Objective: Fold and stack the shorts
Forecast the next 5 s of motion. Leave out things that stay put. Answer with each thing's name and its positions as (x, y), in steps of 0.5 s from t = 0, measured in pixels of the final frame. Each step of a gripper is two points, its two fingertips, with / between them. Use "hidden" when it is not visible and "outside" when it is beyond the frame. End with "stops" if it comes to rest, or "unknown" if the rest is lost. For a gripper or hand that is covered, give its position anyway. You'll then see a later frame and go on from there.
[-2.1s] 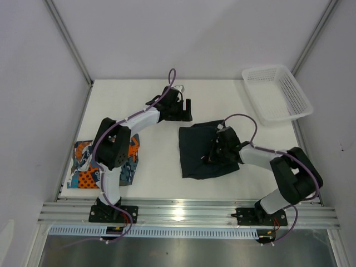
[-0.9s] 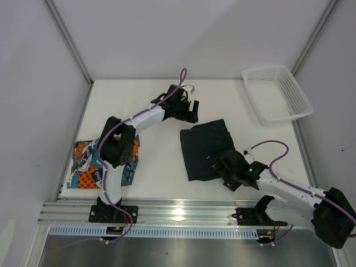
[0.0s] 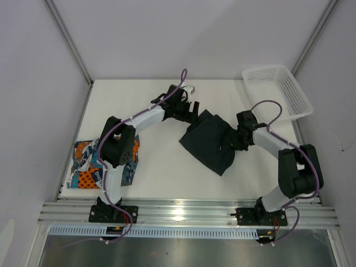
dark folded shorts: (211, 141) (211, 138) (211, 138) (211, 138) (208, 138) (205, 137) (203, 136) (202, 135) (200, 135) (198, 135) (186, 135)
robot's left gripper: (184, 118)/(198, 122) (182, 126)/(196, 128) (184, 126)/(196, 127) (188, 127)/(196, 127) (192, 130)/(192, 130) (183, 128)/(191, 127) (173, 125)/(185, 122) (178, 128)/(189, 124) (182, 129)/(193, 126) (188, 131)/(188, 131) (174, 126)/(174, 126)
robot's right gripper: (234, 148)/(234, 148) (230, 136)/(240, 137) (226, 143)/(238, 147) (229, 147)/(239, 152) (229, 147)/(229, 147) (224, 142)/(224, 142) (224, 144)/(224, 144) (222, 143)/(222, 143) (221, 143)/(221, 143) (219, 143)/(219, 143) (208, 141)/(208, 141)

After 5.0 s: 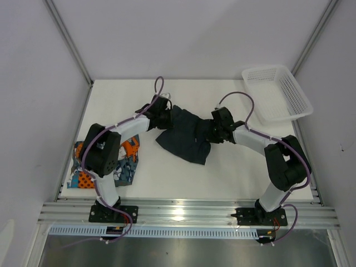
dark folded shorts: (186, 135) (168, 134) (140, 135) (109, 149) (104, 161) (105, 166) (107, 165) (106, 165) (106, 165) (106, 164) (108, 161)
robot's left gripper: (173, 126)/(173, 126) (154, 126)/(154, 126) (124, 125)/(124, 125) (91, 144)/(91, 144) (79, 158)/(79, 158) (68, 168)/(84, 154) (70, 160)/(86, 145) (72, 156)/(88, 140) (73, 154)/(89, 139) (74, 152)/(90, 138) (77, 151)/(93, 137)
robot's right gripper: (206, 140)/(206, 140) (186, 132)/(186, 132) (158, 131)/(158, 131) (125, 146)/(125, 146) (117, 161)/(117, 161) (124, 169)/(130, 168) (125, 160)/(135, 159) (116, 152)/(126, 151) (123, 151)/(123, 151) (119, 145)/(119, 145) (126, 144)/(126, 143)

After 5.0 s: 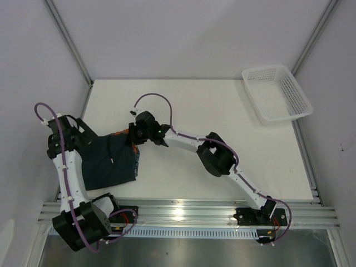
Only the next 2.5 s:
robot's left gripper: (77, 150)/(93, 136) (82, 147)/(98, 134) (109, 135)/(126, 126) (133, 147)/(149, 143) (138, 154)/(154, 154) (137, 152)/(153, 153)
robot's right gripper: (126, 144)/(128, 143) (125, 141)/(137, 139) (161, 130)/(177, 127) (208, 137)/(226, 135) (226, 150)/(245, 151) (227, 149)/(246, 151)

